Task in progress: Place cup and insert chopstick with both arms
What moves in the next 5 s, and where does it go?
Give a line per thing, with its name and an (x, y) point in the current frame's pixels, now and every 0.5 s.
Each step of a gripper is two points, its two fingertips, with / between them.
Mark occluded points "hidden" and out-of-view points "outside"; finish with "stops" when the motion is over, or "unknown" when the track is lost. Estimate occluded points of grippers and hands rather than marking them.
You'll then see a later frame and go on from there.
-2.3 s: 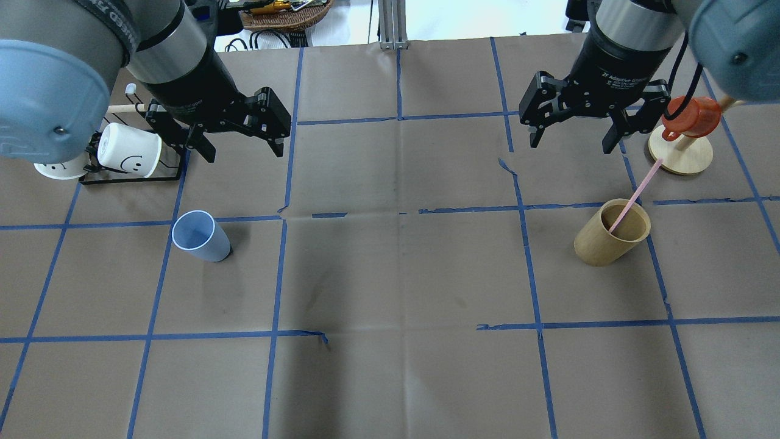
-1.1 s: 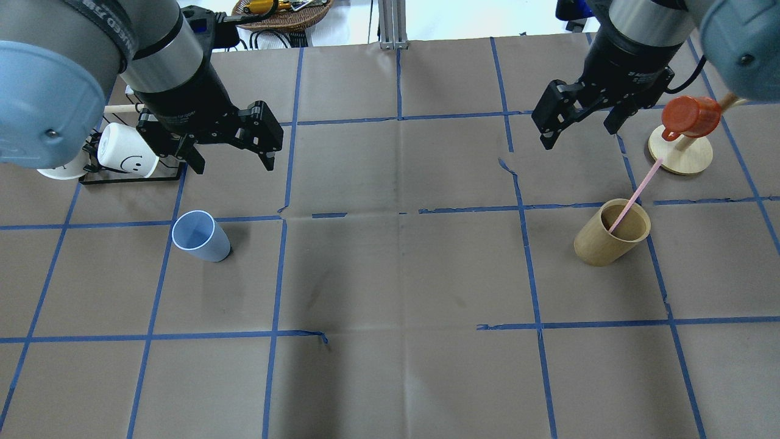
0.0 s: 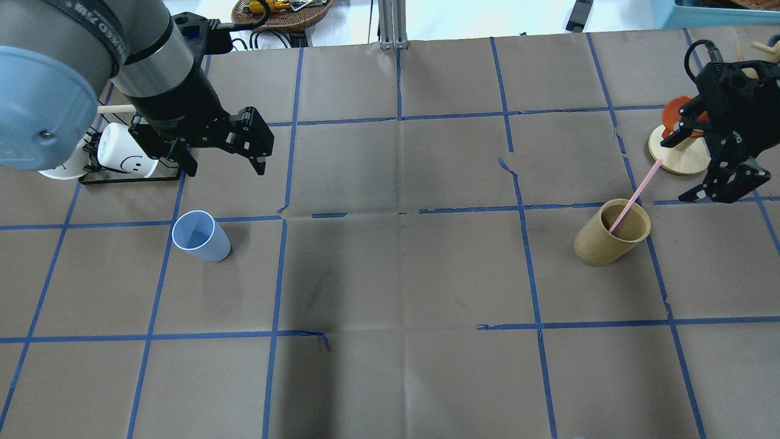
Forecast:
light blue cup: (201, 235) (201, 235) (201, 235) (201, 235) (201, 235) (201, 235) (212, 228) (251, 214) (356, 197) (395, 191) (400, 191)
pink chopstick: (630, 204) (630, 204) (630, 204) (630, 204) (630, 204) (630, 204) (631, 203) (634, 199) (638, 191) (649, 190) (669, 174)
robot's left gripper: (197, 171)/(260, 169) (159, 185)/(216, 185) (176, 213)/(226, 212) (184, 227)/(230, 224) (193, 231)/(237, 228) (208, 233)/(230, 232) (219, 225)/(222, 225) (285, 203)/(288, 203) (375, 192)/(378, 192) (410, 186)/(413, 185) (395, 186)/(428, 182)
robot's right gripper: (681, 196)/(666, 146) (685, 199)/(654, 151) (685, 205)/(649, 163) (672, 195)/(638, 156) (654, 180)/(620, 145) (654, 185)/(620, 153) (656, 186)/(632, 166) (654, 182)/(646, 175) (655, 178)/(650, 174) (667, 178)/(662, 174) (694, 155)/(688, 151)

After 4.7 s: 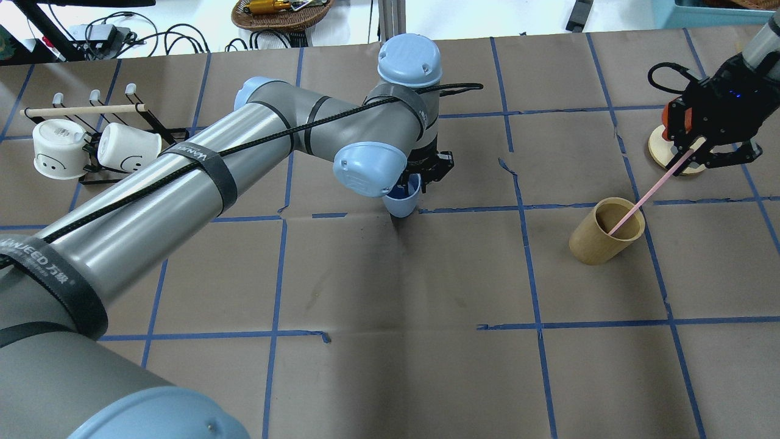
pink chopstick: (654, 188) (676, 167) (695, 117) (643, 93) (545, 88) (478, 92) (422, 121) (402, 147) (403, 153) stops
robot's left gripper: (409, 189)/(416, 188) (385, 175)/(428, 169) (328, 141)/(382, 134) (235, 152)/(295, 145) (205, 178)/(267, 173) stops
robot's right gripper: (675, 172)/(670, 168) (704, 144)/(699, 140) (726, 97)/(720, 92) (690, 64)/(686, 58) (582, 59)/(580, 53) (485, 72)/(485, 66) (442, 100)/(442, 94) (421, 118)/(422, 112) (420, 128)/(421, 123) stops

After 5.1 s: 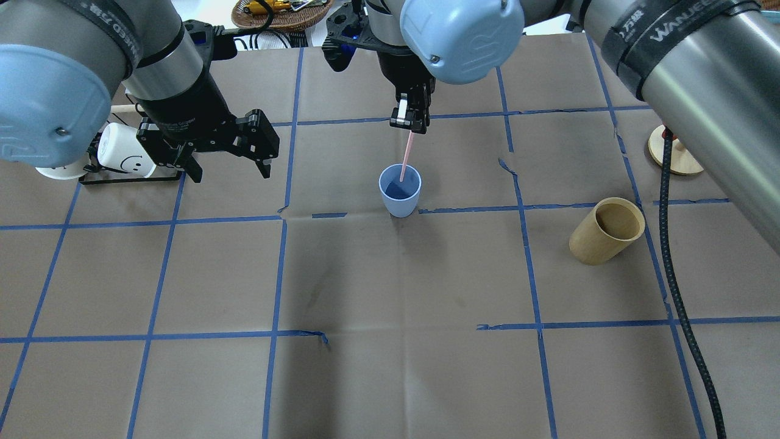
pink chopstick: (406, 156) (426, 175) (419, 189) stops
robot's right gripper: (420, 132)/(422, 127) (415, 141)/(421, 125) (408, 151)/(426, 105) (418, 119)/(439, 73) (504, 84)/(541, 49) (587, 91)/(653, 79) (576, 116)/(647, 119) (529, 131)/(598, 130) (522, 135)/(589, 134) (531, 136)/(598, 137) (530, 137)/(597, 137)

